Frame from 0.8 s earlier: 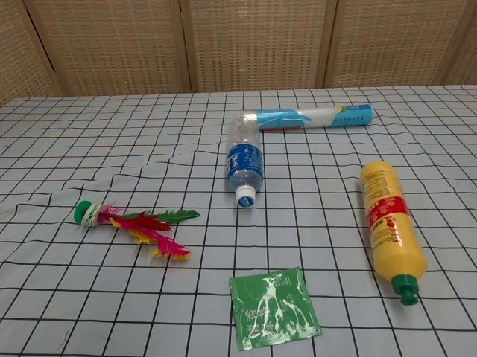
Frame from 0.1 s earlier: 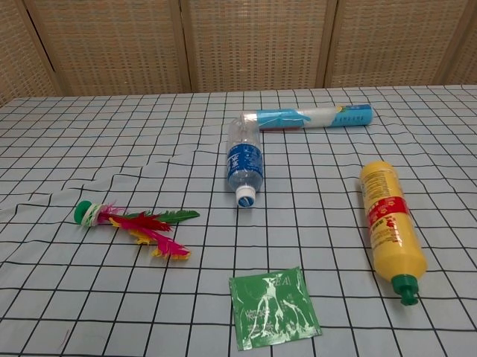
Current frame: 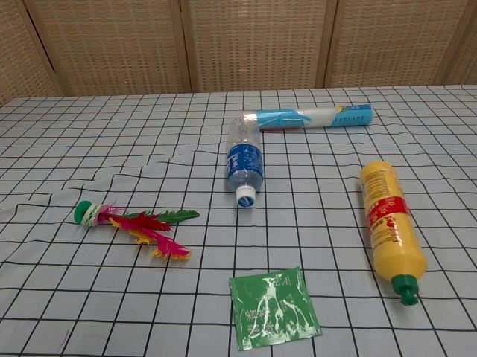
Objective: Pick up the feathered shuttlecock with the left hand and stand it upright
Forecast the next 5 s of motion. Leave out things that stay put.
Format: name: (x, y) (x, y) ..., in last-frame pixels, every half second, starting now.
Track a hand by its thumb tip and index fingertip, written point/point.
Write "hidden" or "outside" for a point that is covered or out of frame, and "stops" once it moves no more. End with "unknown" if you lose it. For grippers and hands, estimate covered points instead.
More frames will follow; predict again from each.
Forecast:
feathered shuttlecock: (134, 225) (134, 225) (134, 225) (134, 225) (134, 225) (134, 225) (135, 224) (132, 203) (119, 159) (109, 147) (108, 150)
left robot hand: outside (0, 193)/(23, 121) (30, 217)/(69, 164) (89, 230)/(121, 193) (126, 240)/(147, 211) (144, 242)/(155, 225) (145, 233)/(149, 226) (134, 204)/(138, 198) (108, 153)/(114, 146) (96, 143)/(103, 136) (89, 160)/(100, 141)

